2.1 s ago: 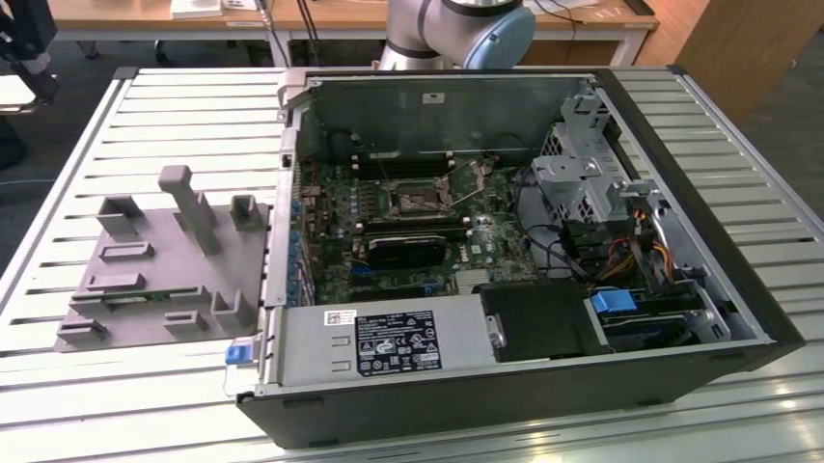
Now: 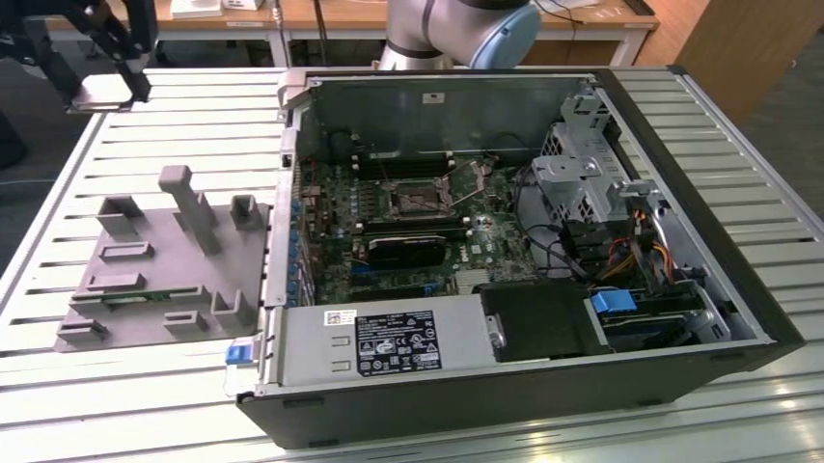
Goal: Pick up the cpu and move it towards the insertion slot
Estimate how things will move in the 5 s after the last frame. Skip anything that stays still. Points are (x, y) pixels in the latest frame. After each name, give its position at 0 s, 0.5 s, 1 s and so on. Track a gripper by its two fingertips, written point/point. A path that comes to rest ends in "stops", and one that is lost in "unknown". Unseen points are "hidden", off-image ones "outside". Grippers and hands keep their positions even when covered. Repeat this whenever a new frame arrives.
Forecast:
square silver CPU: (103, 93) (128, 92) (152, 91) (171, 91) (195, 91) (221, 90) (254, 89) (282, 88) (309, 87) (336, 87) (361, 88)
gripper: (144, 94)/(87, 97) (169, 94)/(113, 97) (192, 93)/(136, 96) (211, 93)/(155, 96) (232, 92)/(178, 95) (258, 92)/(204, 95) (285, 92)/(231, 94) (311, 91)/(258, 94) (337, 91)/(285, 93) (362, 91)/(311, 93) (387, 92)/(336, 94)

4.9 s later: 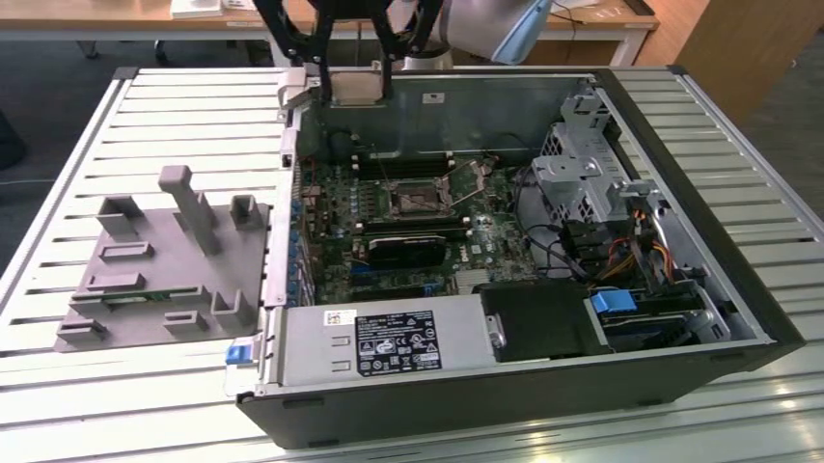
square silver CPU: (357, 87) (377, 90) (395, 92) (402, 90) (406, 88) (407, 90) (416, 90) (426, 89) (437, 87) stops
gripper: (382, 92)/(331, 94) (405, 94)/(356, 96) (422, 97)/(374, 98) (429, 95)/(383, 96) (430, 92)/(385, 94) (429, 94)/(386, 96) (437, 94)/(395, 96) (450, 93)/(409, 95) (459, 91)/(418, 93) (460, 87)/(421, 88) (461, 84)/(422, 85)

